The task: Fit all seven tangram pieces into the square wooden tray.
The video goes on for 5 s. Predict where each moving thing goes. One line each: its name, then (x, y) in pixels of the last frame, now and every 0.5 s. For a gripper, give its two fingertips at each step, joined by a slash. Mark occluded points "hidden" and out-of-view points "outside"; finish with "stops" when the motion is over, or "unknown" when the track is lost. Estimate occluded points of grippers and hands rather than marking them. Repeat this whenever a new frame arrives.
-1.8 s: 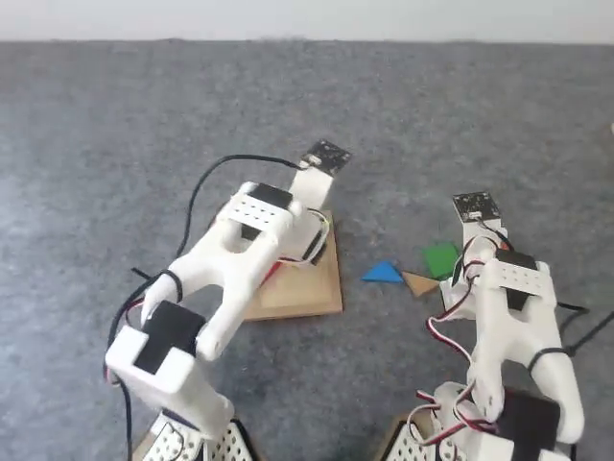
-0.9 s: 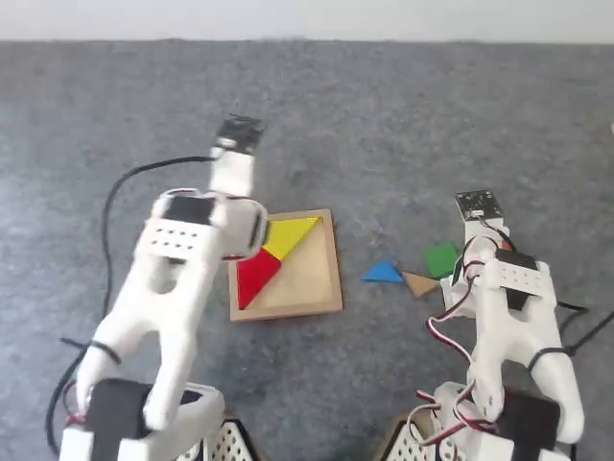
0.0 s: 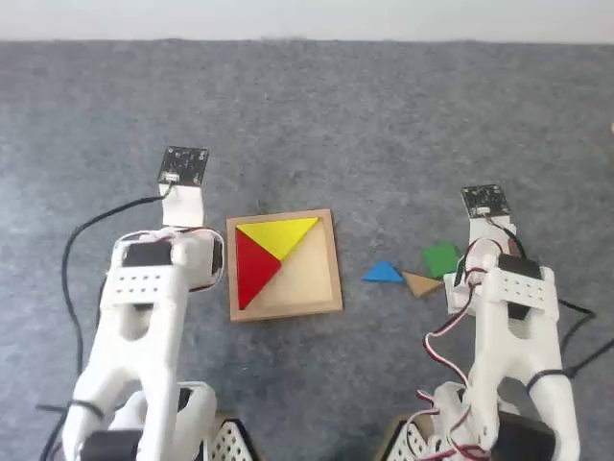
orange parallelogram: hidden hidden hidden hidden (495, 244) (493, 244) (497, 239) (450, 246) (364, 255) (333, 253) (323, 263)
left gripper: (173, 274)/(190, 277) (165, 286)/(182, 288) (165, 288)/(182, 290) (166, 290)/(183, 292) (172, 295)/(189, 298) stops
right gripper: (476, 303)/(489, 302) (479, 295)/(494, 294) (483, 280)/(507, 276) (482, 262)/(513, 253) (490, 254)/(523, 243) (487, 250)/(510, 241) (489, 243)/(510, 236) (440, 248)/(461, 241) (355, 256)/(375, 248) (323, 255)/(344, 247) (312, 262)/(333, 253)

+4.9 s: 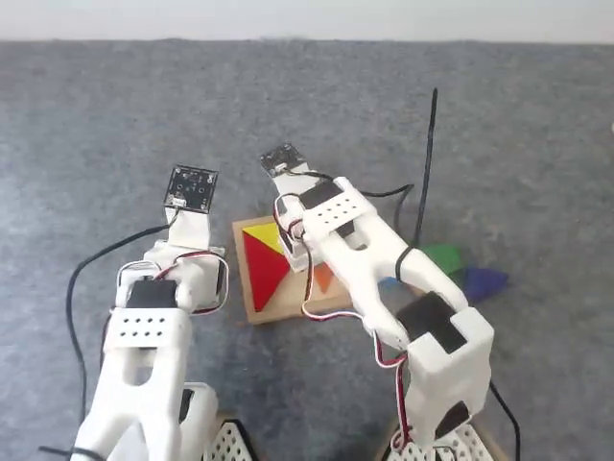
orange parallelogram: (322, 263) (324, 263) (326, 264) (328, 263) (328, 260) (331, 256) (329, 251) (328, 245) stops
right gripper: (312, 262)/(333, 254) (314, 262)/(335, 253) (315, 262)/(336, 253) (318, 260)/(339, 252) (321, 258)/(343, 249) (329, 263)/(352, 254) (386, 259)/(409, 249) (443, 254)/(466, 243) (483, 262)/(508, 250) (492, 279)/(520, 266) (486, 291)/(514, 274)

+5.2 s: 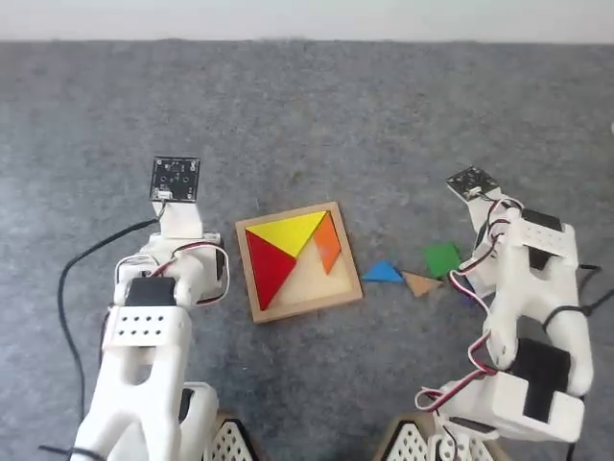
purple triangle: (482, 285) (484, 289) (482, 306) (482, 306) (479, 305) hidden hidden (477, 279) (365, 275) (336, 274) (330, 274)
right gripper: (483, 293)/(510, 275) (485, 293)/(506, 269) (535, 303)/(561, 283) (502, 308)/(517, 280) (486, 315)/(493, 286) (481, 304)/(498, 283) (482, 302)/(500, 283) (467, 276)/(490, 264) (355, 270)/(379, 263) (326, 269)/(351, 262) (322, 269)/(346, 262)

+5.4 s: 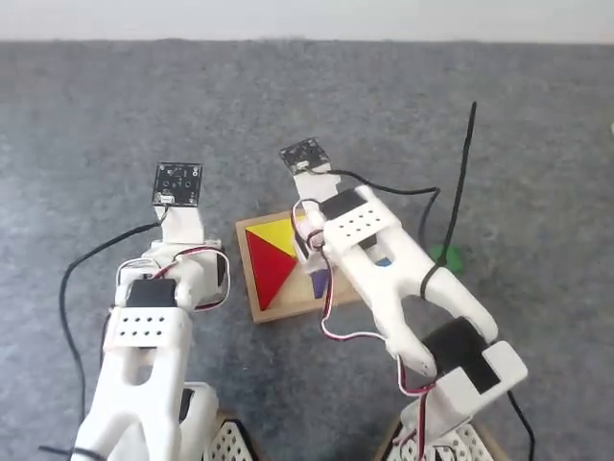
purple triangle: (325, 273) (323, 271) (330, 276) (336, 280) (345, 276) (340, 275) (342, 275) (338, 278) stops
right gripper: (319, 270)/(342, 261) (322, 267)/(346, 258) (335, 268)/(359, 259) (331, 272)/(353, 259) (334, 265)/(358, 257) (331, 264)/(353, 257) (351, 275)/(364, 258) (350, 283)/(359, 264) (341, 287)/(354, 270) (339, 285)/(354, 272) (337, 281)/(353, 271)

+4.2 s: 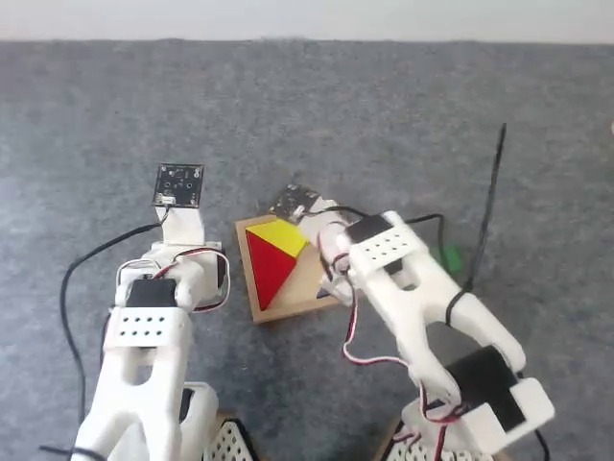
right gripper: (340, 288)/(354, 273) (338, 284)/(353, 271) (336, 279)/(353, 270) (335, 275)/(352, 269) (384, 261)/(402, 253) (410, 264)/(428, 254) (413, 271)/(432, 258) (417, 278)/(436, 263) (405, 286)/(419, 266) (400, 292)/(410, 268) (413, 293)/(419, 271)

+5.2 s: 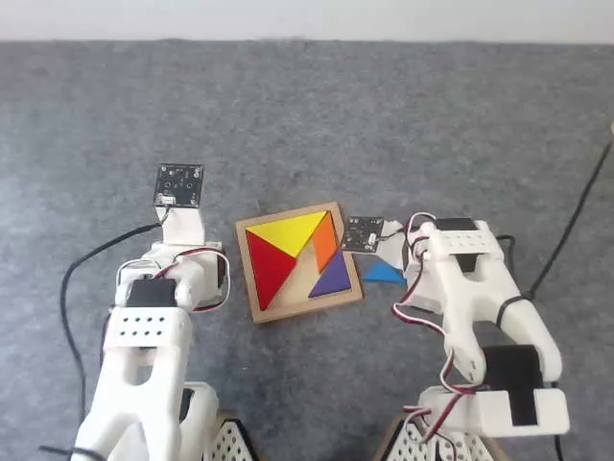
right gripper: (418, 294)/(423, 273) (412, 284)/(418, 264) (405, 274)/(413, 256) (357, 280)/(364, 262) (323, 290)/(328, 271) (322, 306)/(324, 287) (319, 314)/(319, 295) (313, 310)/(313, 291) (310, 305)/(310, 286) (307, 304)/(309, 285) (319, 314)/(321, 295)

